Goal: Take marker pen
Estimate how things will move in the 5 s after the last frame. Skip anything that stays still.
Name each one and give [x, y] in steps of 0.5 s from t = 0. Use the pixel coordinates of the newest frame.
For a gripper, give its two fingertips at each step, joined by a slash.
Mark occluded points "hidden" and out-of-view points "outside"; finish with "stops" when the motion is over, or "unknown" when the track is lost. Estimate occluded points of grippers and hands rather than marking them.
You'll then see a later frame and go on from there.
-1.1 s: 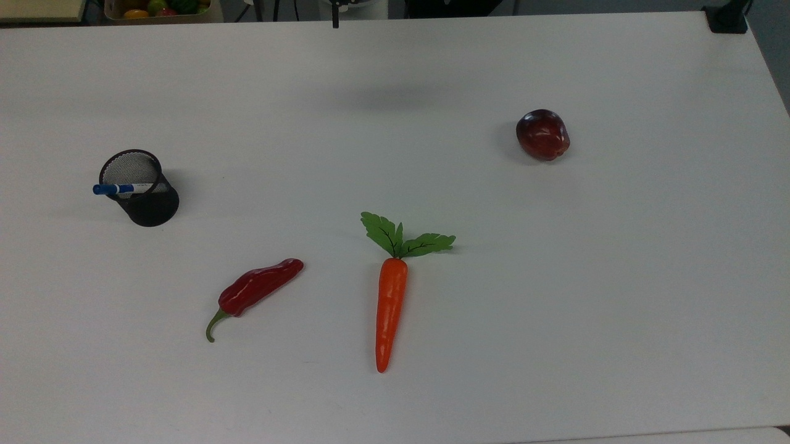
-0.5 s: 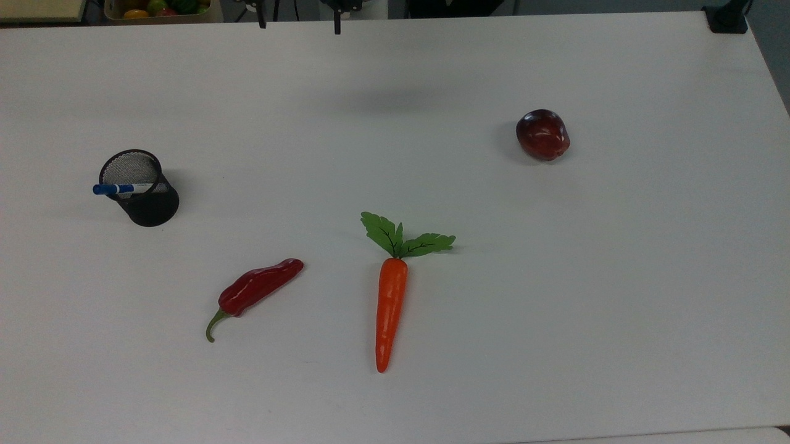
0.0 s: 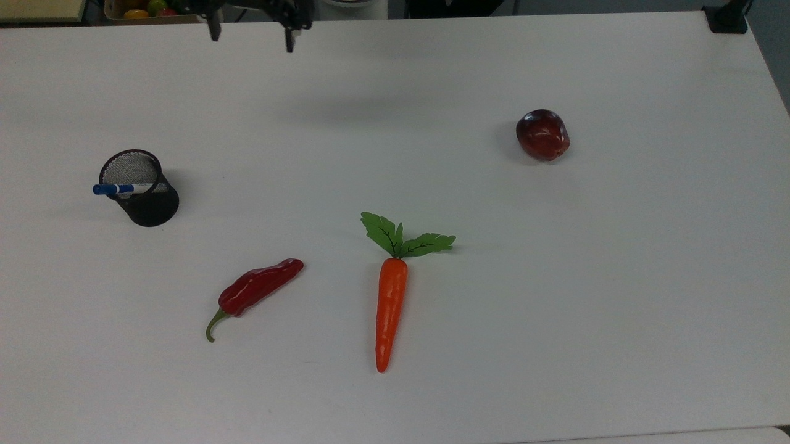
blue and white marker pen: [130, 189] [130, 189] [130, 189] [130, 189] [130, 189] [129, 188] [122, 182] [92, 139] [199, 121] [307, 127] [348, 143]
gripper: [218, 37]/[286, 47] [125, 87]/[187, 106] [87, 132]/[141, 153] [95, 171]/[131, 186] [96, 184]/[125, 197] [102, 188]/[114, 193] [95, 183]/[104, 188] [56, 129]/[67, 134] [185, 128]/[197, 131] [319, 137]/[330, 138] [346, 153]/[356, 153]

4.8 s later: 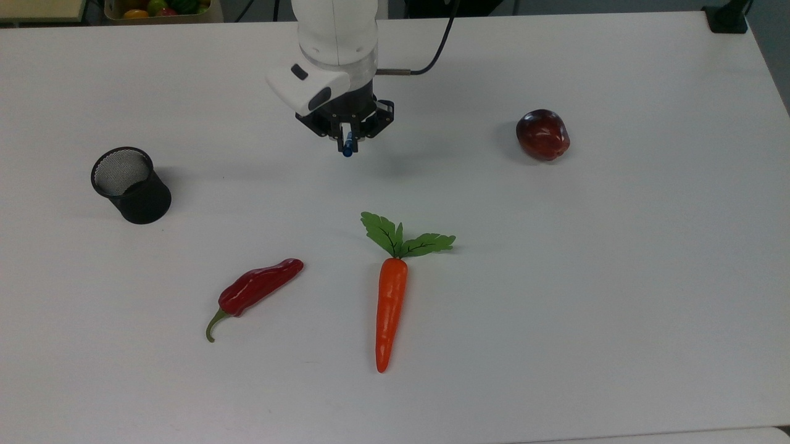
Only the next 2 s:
blue and white marker pen: [347, 136] [349, 153] [347, 174] [352, 175] [359, 175]
gripper: [344, 146]/[355, 147] [346, 160]/[358, 160] [327, 155]/[377, 156] [323, 117]/[385, 118] [293, 21]/[362, 23]

